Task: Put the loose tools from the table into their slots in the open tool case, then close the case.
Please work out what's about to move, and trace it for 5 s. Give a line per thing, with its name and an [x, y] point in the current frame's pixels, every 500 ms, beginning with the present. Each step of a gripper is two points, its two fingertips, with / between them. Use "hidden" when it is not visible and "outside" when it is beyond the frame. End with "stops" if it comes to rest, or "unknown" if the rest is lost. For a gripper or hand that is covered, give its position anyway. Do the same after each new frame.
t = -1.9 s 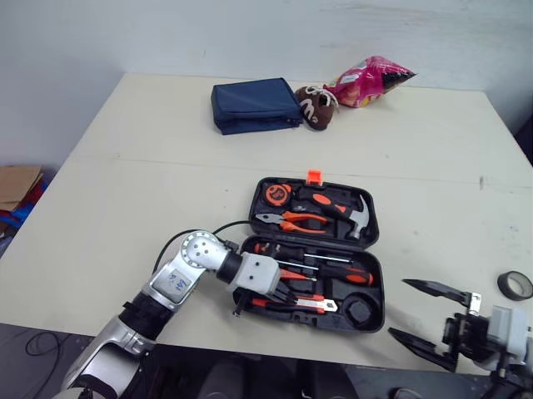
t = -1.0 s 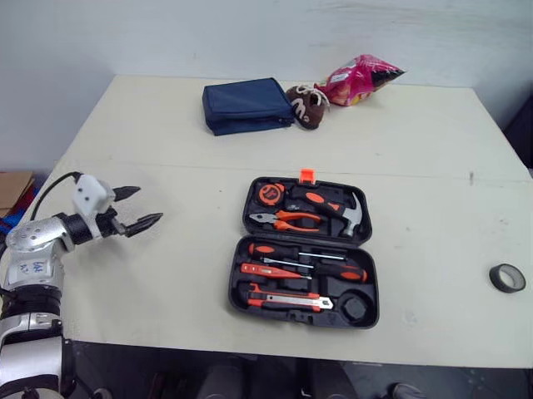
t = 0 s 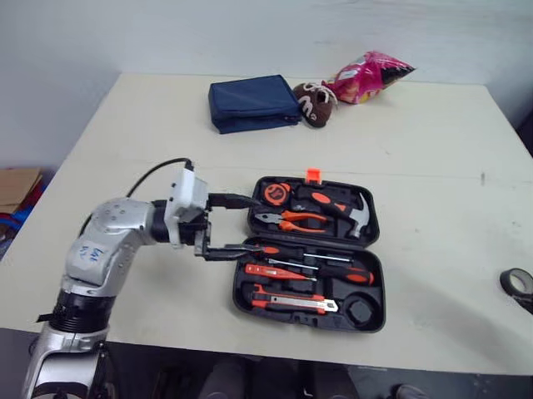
black tape roll: [517, 283] [516, 282] [518, 284] [514, 283] [479, 258] [384, 301] [364, 308] [364, 309] [364, 311] stops
left gripper: [262, 204]/[264, 249] [277, 204]/[281, 253] [277, 210]/[281, 261] [276, 210]/[280, 263] [281, 218]/[277, 273] [288, 226]/[283, 282] [288, 226]/[283, 282] [283, 224]/[278, 278] [274, 222]/[270, 273] [265, 221]/[262, 269] [233, 192]/[244, 229]
right gripper: [531, 270]/[512, 296] [531, 278]/[505, 314] [516, 283]/[488, 304] [505, 281]/[486, 296] [473, 259]/[466, 268] [383, 307]/[377, 321] [363, 313]/[358, 327] [358, 311]/[355, 322] [351, 309]/[350, 318] [345, 307]/[346, 313] [376, 263]/[376, 268]

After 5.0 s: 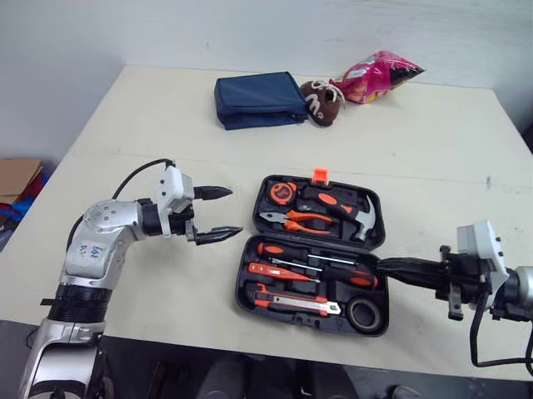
black tape roll: [364, 314] [363, 312] [356, 303] [352, 290] [358, 289] [359, 290] [357, 288] [351, 285] [350, 279] [357, 268] [362, 259]
black plastic tool case: [314, 254] [314, 254] [308, 247] [305, 237] [311, 236] [312, 236] [310, 235] [306, 232] [308, 227] [318, 219] [325, 215]
left gripper: [233, 192]/[244, 229] [247, 220]/[249, 229] [258, 223]/[258, 226] [247, 209]/[250, 215] [221, 185]/[237, 200] [244, 180]/[270, 188] [258, 187]/[276, 188] [256, 188]/[270, 190] [256, 187]/[266, 191] [254, 181]/[261, 187] [252, 177]/[255, 184]
right gripper: [376, 263]/[376, 268] [376, 257]/[376, 262] [362, 245]/[362, 249] [365, 235]/[363, 242] [393, 227]/[384, 241] [374, 215]/[368, 221] [368, 206]/[359, 215] [366, 205]/[356, 214] [369, 203]/[360, 211] [379, 196]/[372, 203] [386, 202]/[382, 208]

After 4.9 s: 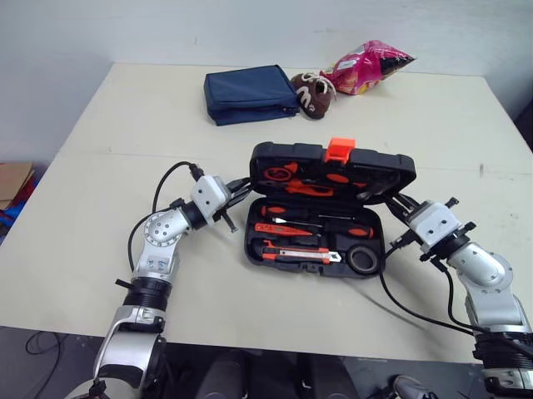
black plastic tool case: [325, 212] [326, 227] [326, 241] [326, 234] [328, 224] [328, 224] [330, 225] [330, 226] [328, 227] [324, 227] [313, 225]
left gripper: [253, 177]/[257, 184] [247, 179]/[249, 184] [240, 181]/[241, 185] [273, 193]/[273, 196] [266, 227]/[266, 230] [270, 205]/[270, 209] [326, 213]/[326, 217] [348, 217]/[347, 221] [347, 222]/[346, 226] [345, 226]/[344, 230] [336, 224]/[335, 227]
right gripper: [387, 191]/[382, 197] [382, 245]/[379, 250] [377, 299]/[376, 303] [361, 275]/[360, 279] [372, 223]/[371, 227] [421, 224]/[417, 229] [379, 230]/[377, 233] [370, 245]/[368, 248] [368, 259]/[367, 262] [355, 252]/[353, 256] [353, 242]/[351, 245]

